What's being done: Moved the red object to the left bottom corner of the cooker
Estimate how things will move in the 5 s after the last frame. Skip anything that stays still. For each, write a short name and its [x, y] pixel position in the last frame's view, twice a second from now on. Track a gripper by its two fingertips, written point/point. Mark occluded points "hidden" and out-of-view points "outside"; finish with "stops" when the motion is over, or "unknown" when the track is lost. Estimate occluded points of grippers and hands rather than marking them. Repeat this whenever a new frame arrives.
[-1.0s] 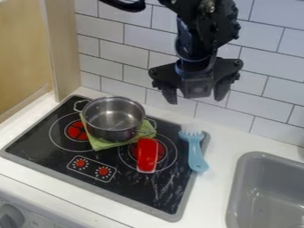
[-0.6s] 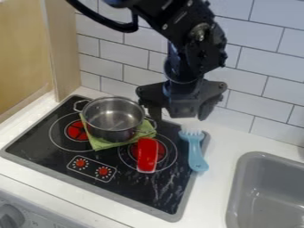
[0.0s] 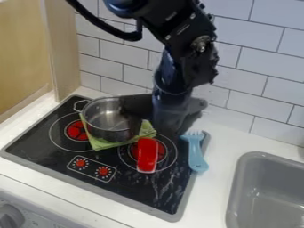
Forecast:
red and white toy sushi: [147, 155] [147, 155] [147, 155] [148, 155] [151, 154] [162, 157] [152, 138] [111, 109] [70, 80] [39, 111] [27, 135]
black robot gripper: [134, 135]/[179, 135] [125, 158]/[173, 161] [129, 163]/[170, 164] [132, 160]/[166, 162] [134, 158]/[165, 159] [145, 160]/[178, 162] [135, 143]/[168, 142] [95, 116]/[128, 112] [55, 89]/[87, 83] [23, 120]/[55, 113] [12, 144]/[43, 134]

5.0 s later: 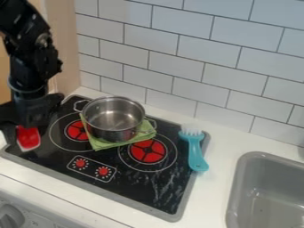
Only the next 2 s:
red and white toy sushi: [27, 135] [28, 143] [29, 146] stops
black robot gripper: [12, 144]/[43, 134] [13, 153]/[46, 142] [10, 154]/[51, 142] [16, 146]/[57, 131] [17, 125]/[59, 108]

